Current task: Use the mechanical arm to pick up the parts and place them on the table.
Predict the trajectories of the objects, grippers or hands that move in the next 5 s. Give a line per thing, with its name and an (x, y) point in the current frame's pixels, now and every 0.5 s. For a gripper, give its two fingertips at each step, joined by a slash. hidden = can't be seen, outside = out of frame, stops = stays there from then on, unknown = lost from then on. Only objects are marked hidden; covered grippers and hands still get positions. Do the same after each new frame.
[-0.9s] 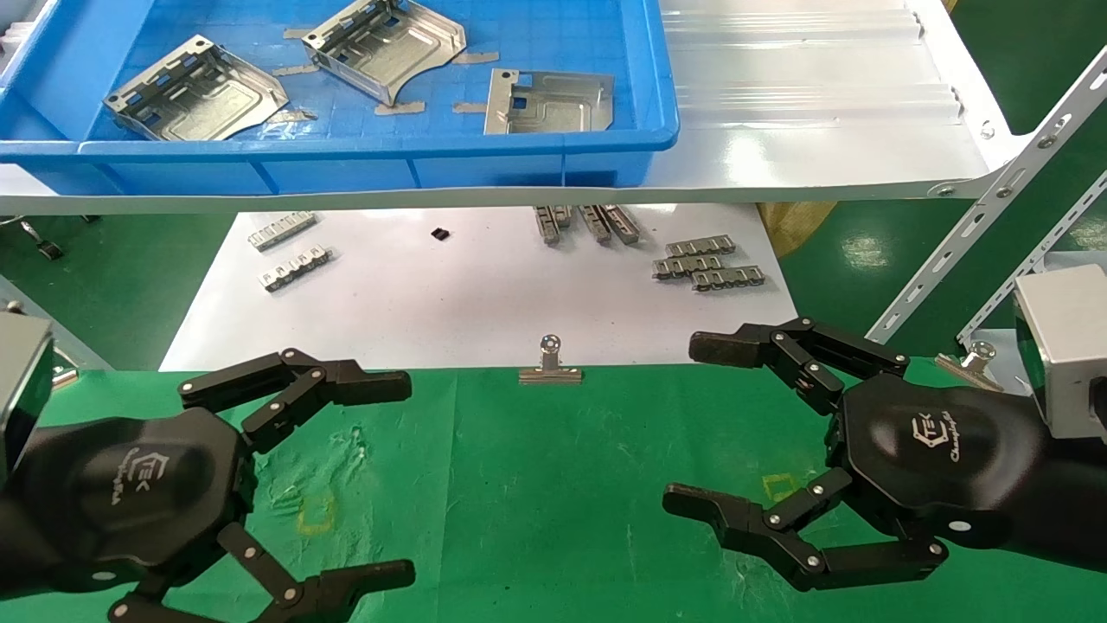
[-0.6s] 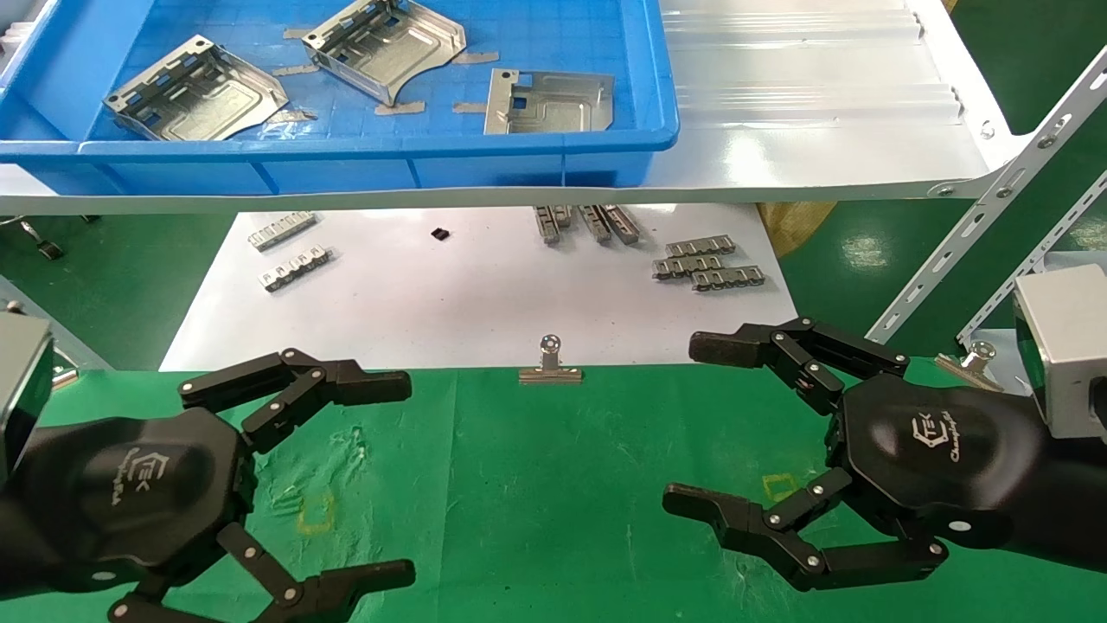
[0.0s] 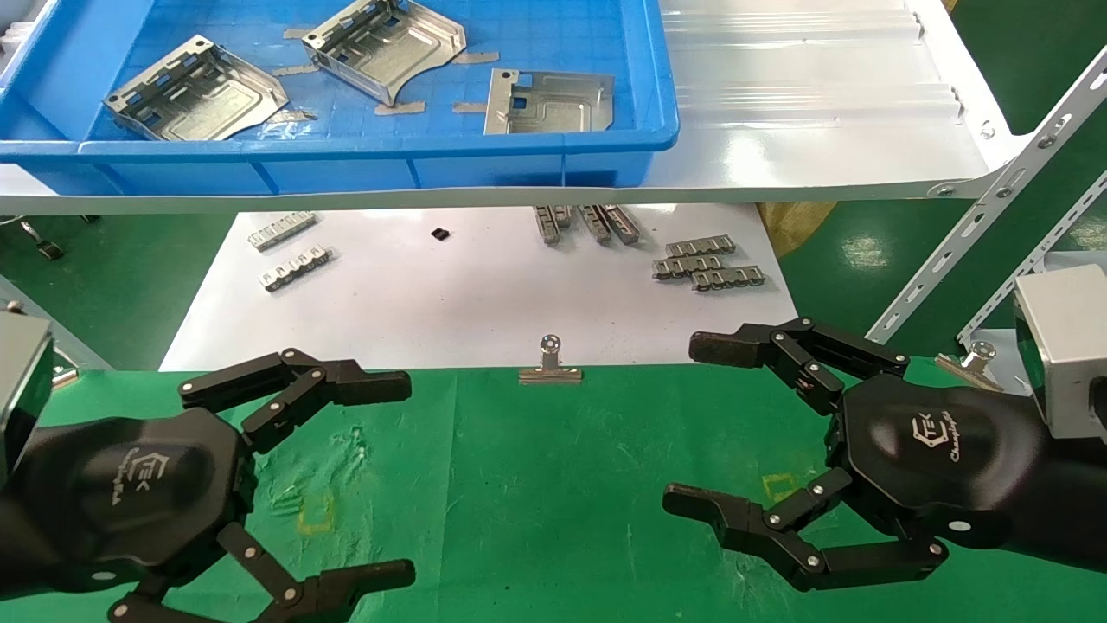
stamped silver metal bracket: (387, 42) (387, 42) (387, 42) (387, 42) (387, 42) (387, 42) (387, 42) (388, 42) (389, 42) (388, 23) (413, 47)
robot's left gripper: (409, 549)/(405, 395) (409, 549)/(405, 395) (409, 549)/(405, 395) (409, 549)/(405, 395) (410, 544)/(405, 389) (445, 180)/(404, 84) outside (406, 18)/outside (390, 18)/outside outside outside
robot's right gripper: (676, 492)/(690, 340) (676, 492)/(690, 340) (676, 492)/(690, 340) (669, 481)/(683, 346) (655, 448)/(665, 366) (651, 417)/(654, 390) (651, 407)/(652, 400) (651, 413)/(653, 394) (653, 440)/(662, 372) (667, 476)/(680, 348) (675, 491)/(689, 340)

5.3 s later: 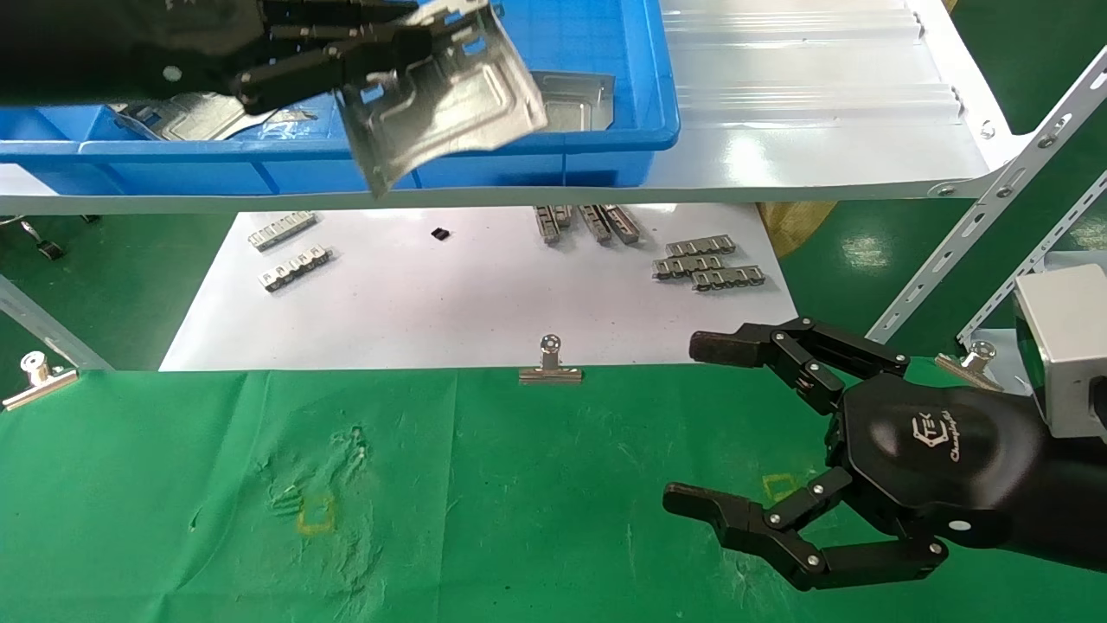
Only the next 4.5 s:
stamped silver metal bracket: (439, 90) (376, 363) (286, 561) (294, 512) (299, 513) stops
robot's left gripper: (419, 32)/(413, 18) (369, 314)/(368, 299) (309, 483)/(311, 469) (310, 465)/(312, 452) (324, 461)/(324, 434) (319, 482)/(315, 421) (344, 485)/(336, 398) (375, 482)/(365, 382) (396, 491)/(386, 376) (407, 533)/(401, 388)

